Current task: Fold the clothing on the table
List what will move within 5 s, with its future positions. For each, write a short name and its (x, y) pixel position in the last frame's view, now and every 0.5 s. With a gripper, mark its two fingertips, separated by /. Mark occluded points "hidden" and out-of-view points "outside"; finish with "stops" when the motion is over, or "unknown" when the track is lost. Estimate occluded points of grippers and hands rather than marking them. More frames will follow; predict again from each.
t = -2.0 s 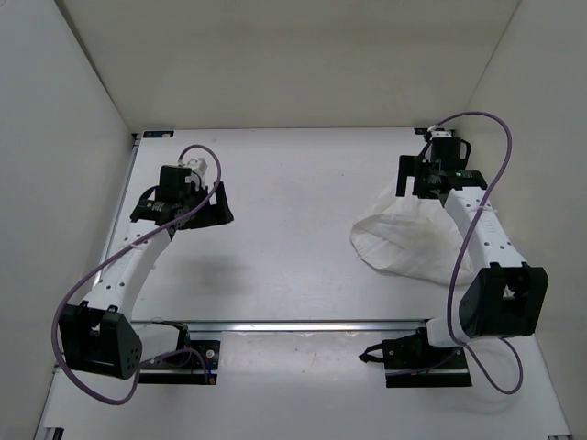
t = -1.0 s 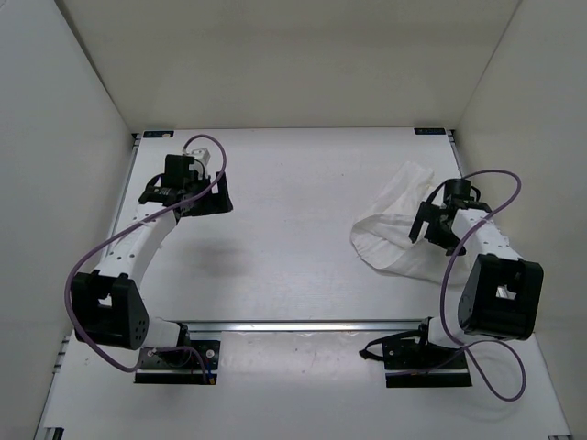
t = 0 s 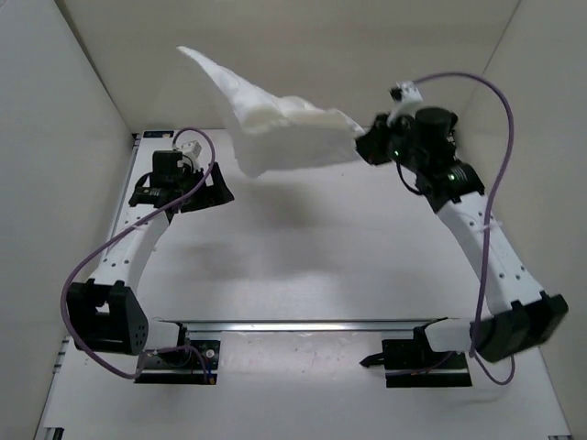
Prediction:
white pleated skirt: (279, 127) (296, 275) (296, 278) (296, 278) (278, 252) (266, 228) (262, 220) (260, 218) stops
robot's left gripper: (207, 201)/(234, 195) (201, 198)/(229, 191) (281, 247)/(284, 247) (279, 280)/(279, 280) (259, 239)/(259, 239) (240, 212)/(268, 208) (237, 271)/(256, 260) (243, 272)/(255, 262) (245, 264)/(245, 264) (237, 262)/(237, 262) (237, 262)/(237, 262)
robot's right gripper: (348, 146)/(348, 146) (335, 243)/(350, 241) (365, 199)/(380, 199) (357, 215)/(377, 214) (354, 216)/(376, 214) (337, 217)/(360, 214) (314, 218)/(335, 217) (310, 216)/(328, 216) (314, 214)/(328, 216) (305, 214)/(326, 217) (311, 224)/(311, 224)

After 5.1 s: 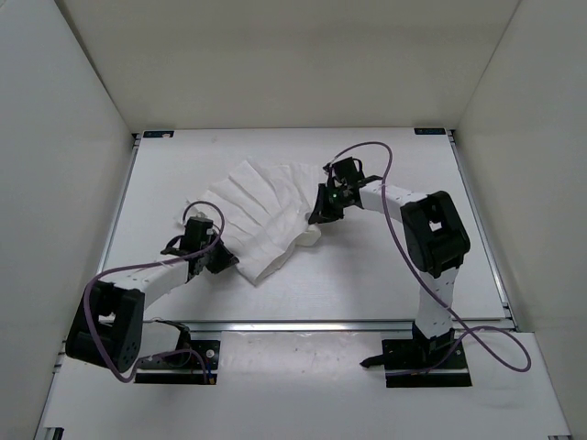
white pleated skirt: (259, 215) (287, 136) (298, 242) (299, 224) (300, 222) (300, 222) (305, 216) (303, 212) (301, 210) stops
robot's left gripper: (236, 260)/(236, 260) (224, 123)/(224, 123) (243, 266)/(243, 266) (250, 247)/(250, 247) (241, 209)/(251, 206) (259, 228)/(259, 228) (260, 223)/(260, 223) (237, 205)/(255, 198) (233, 227)/(252, 221) (231, 242)/(247, 235) (230, 235)/(246, 227)
robot's right gripper: (311, 222)/(311, 222) (344, 119)/(344, 119) (354, 272)/(354, 272) (347, 236)/(348, 236) (365, 209)/(365, 209) (347, 230)/(347, 230) (343, 202)/(343, 202) (343, 178)/(349, 178) (343, 228)/(357, 230) (340, 235)/(350, 238) (339, 236)/(347, 240)

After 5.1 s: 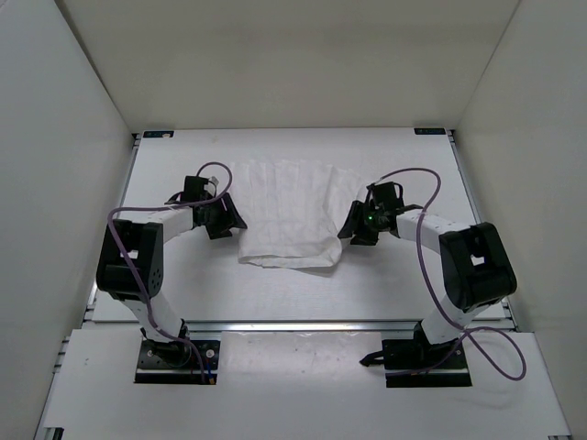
white pleated skirt: (296, 210) (296, 211) (300, 202) (304, 192) (308, 168) (307, 226) (306, 232) (306, 232) (306, 232) (305, 229) (302, 223)
robot's left gripper: (231, 235)/(246, 226) (231, 229)/(245, 221) (249, 227)/(249, 227) (252, 197)/(252, 197) (245, 150)/(245, 150) (249, 254)/(251, 253) (239, 251)/(261, 247) (236, 284)/(254, 277) (239, 283)/(256, 277) (251, 289)/(258, 286) (248, 276)/(249, 276)
robot's right gripper: (339, 238)/(348, 241) (344, 245)/(344, 245) (342, 241)/(342, 241) (359, 203)/(359, 203) (369, 149)/(369, 149) (359, 249)/(360, 249) (348, 255)/(362, 256) (350, 287)/(364, 290) (353, 285)/(354, 285) (350, 285)/(350, 285) (353, 271)/(353, 271)

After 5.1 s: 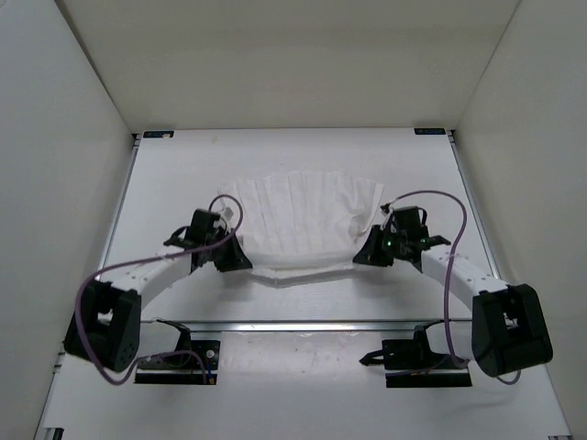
white pleated skirt: (302, 222) (312, 166) (305, 212) (302, 204) (302, 191) (305, 178) (306, 158) (299, 169) (299, 252) (303, 243) (301, 239)
robot's left gripper: (249, 264)/(250, 264) (256, 131)/(257, 131) (248, 264)/(249, 264) (249, 227)/(250, 226) (257, 181)/(258, 181) (257, 226)/(258, 225) (259, 112)/(260, 112) (253, 212)/(255, 212) (242, 219)/(243, 219) (245, 234)/(246, 234) (239, 226)/(240, 226)
robot's right gripper: (355, 259)/(355, 259) (373, 128)/(373, 128) (357, 266)/(357, 266) (345, 215)/(345, 215) (345, 165)/(345, 165) (353, 219)/(353, 219) (373, 109)/(373, 109) (361, 215)/(361, 215) (356, 211)/(356, 211) (343, 236)/(343, 236) (354, 231)/(354, 231)

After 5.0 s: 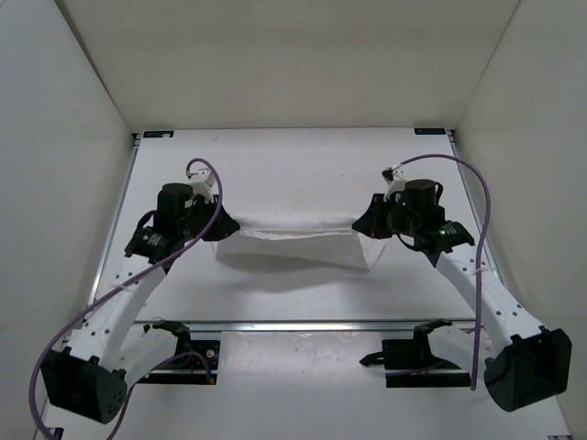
white pleated skirt: (301, 239) (305, 225) (308, 212) (309, 206) (305, 214) (300, 223) (299, 225) (299, 225) (298, 223) stops
robot's left gripper: (239, 223)/(240, 223) (237, 277)/(238, 277) (240, 216)/(241, 215) (251, 207)/(252, 207) (246, 248)/(247, 248) (242, 218)/(248, 215) (233, 186)/(248, 181) (271, 220)/(271, 220) (260, 222)/(260, 222) (253, 205)/(259, 202) (255, 229)/(255, 229)
robot's right gripper: (354, 227)/(354, 227) (354, 280)/(354, 280) (344, 228)/(344, 228) (359, 199)/(359, 199) (356, 255)/(356, 255) (345, 210)/(351, 211) (349, 187)/(353, 187) (317, 209)/(317, 209) (328, 211)/(328, 211) (337, 197)/(344, 198) (346, 237)/(369, 242)

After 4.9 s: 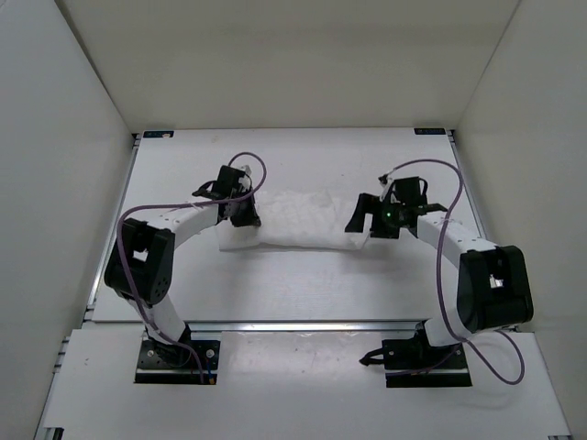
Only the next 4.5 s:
robot's left gripper: (259, 222)/(259, 222) (251, 232)/(251, 232) (264, 234)/(264, 234) (286, 240)/(286, 240) (301, 237)/(301, 237) (283, 227)/(283, 227) (275, 257)/(275, 257) (277, 257)/(277, 257) (268, 251)/(268, 251) (258, 235)/(258, 235)
robot's right gripper: (346, 230)/(368, 234) (340, 237)/(362, 243) (335, 232)/(344, 234) (354, 214)/(354, 214) (305, 201)/(305, 201) (306, 229)/(306, 229) (305, 221)/(305, 221) (280, 243)/(293, 235) (304, 183)/(321, 179) (299, 229)/(308, 226)

